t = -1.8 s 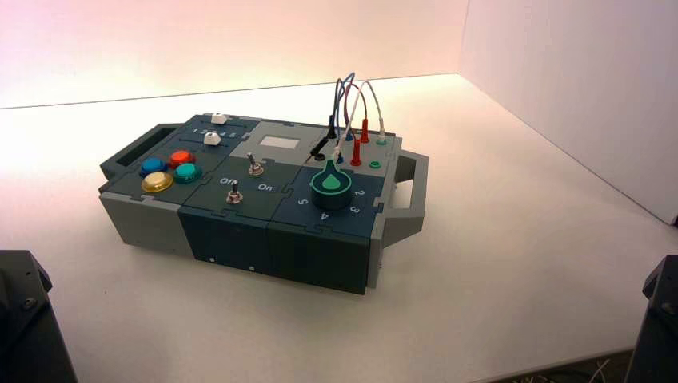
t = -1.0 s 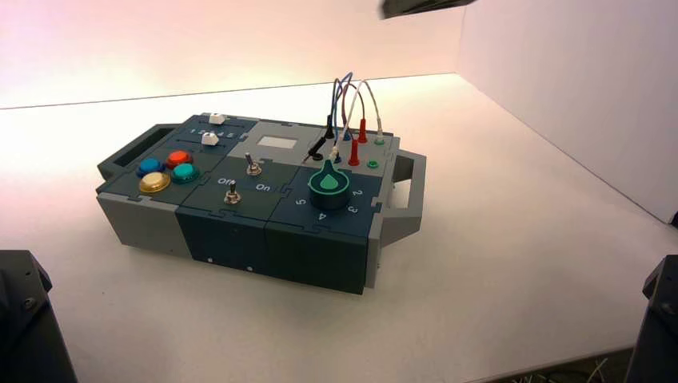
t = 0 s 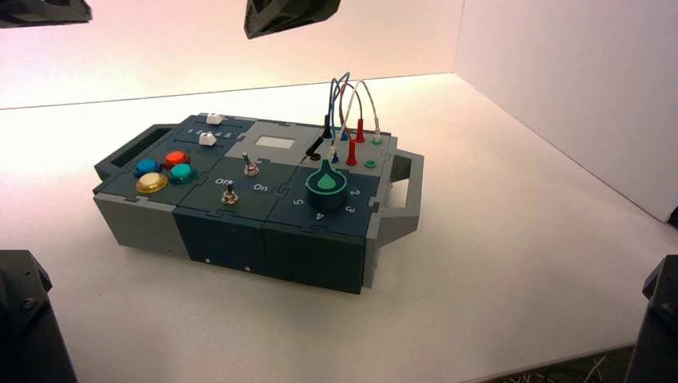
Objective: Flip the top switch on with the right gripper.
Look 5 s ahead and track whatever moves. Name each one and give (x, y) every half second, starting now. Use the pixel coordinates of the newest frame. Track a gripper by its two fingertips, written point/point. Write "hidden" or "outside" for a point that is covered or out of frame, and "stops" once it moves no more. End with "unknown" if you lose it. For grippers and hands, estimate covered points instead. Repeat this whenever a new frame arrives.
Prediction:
robot's left gripper: (81, 19)/(81, 19) (95, 49)/(95, 49) (119, 80)/(119, 79) (137, 102)/(138, 102) (132, 118)/(132, 118) (139, 131)/(139, 131) (147, 136)/(147, 136) (148, 132)/(149, 131) (159, 129)/(159, 129) (164, 146)/(164, 146) (166, 144)/(166, 144)
robot's right gripper: (250, 31)/(250, 31) (234, 31)/(235, 31) (222, 41)/(223, 41) (224, 54)/(224, 54) (225, 70)/(226, 70) (224, 83)/(224, 83) (225, 95)/(225, 95) (204, 107)/(204, 107) (204, 109)/(205, 108) (207, 113)/(208, 113) (201, 133)/(201, 133)

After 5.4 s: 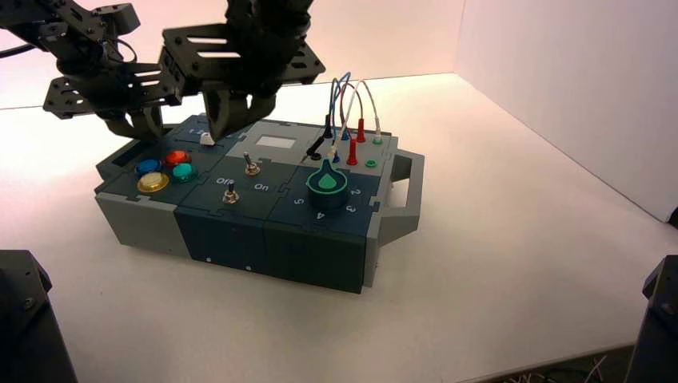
robot's right gripper: (212, 142)/(212, 142) (225, 146)/(225, 146) (227, 154)/(227, 154) (252, 160)/(253, 160) (241, 144)/(241, 144) (232, 141)/(232, 141) (225, 160)/(226, 159) (215, 158)/(216, 158) (225, 162)/(226, 162) (224, 155)/(224, 155) (246, 153)/(247, 152)

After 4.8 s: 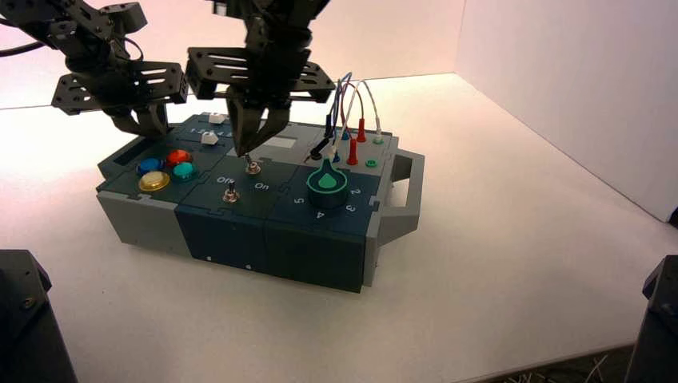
robot's right gripper: (238, 156)/(238, 156) (264, 152)/(264, 152) (249, 126)/(250, 126) (239, 129)/(240, 129) (233, 146)/(233, 146) (237, 152)/(238, 152) (241, 155)/(242, 155) (245, 157)/(246, 157) (252, 159)/(253, 159) (253, 157)/(254, 157) (249, 134)/(250, 134)

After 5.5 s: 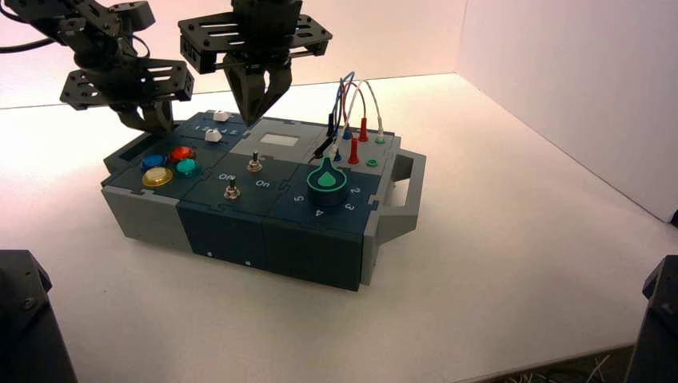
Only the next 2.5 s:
robot's left gripper: (174, 133)/(174, 133) (172, 107)/(172, 107) (164, 95)/(164, 95) (140, 41)/(140, 41) (143, 28)/(143, 28) (142, 22)/(142, 22)
robot's right gripper: (246, 123)/(247, 123) (248, 117)/(249, 117) (250, 114)/(251, 114) (227, 67)/(227, 67) (230, 50)/(231, 50) (214, 20)/(214, 20)

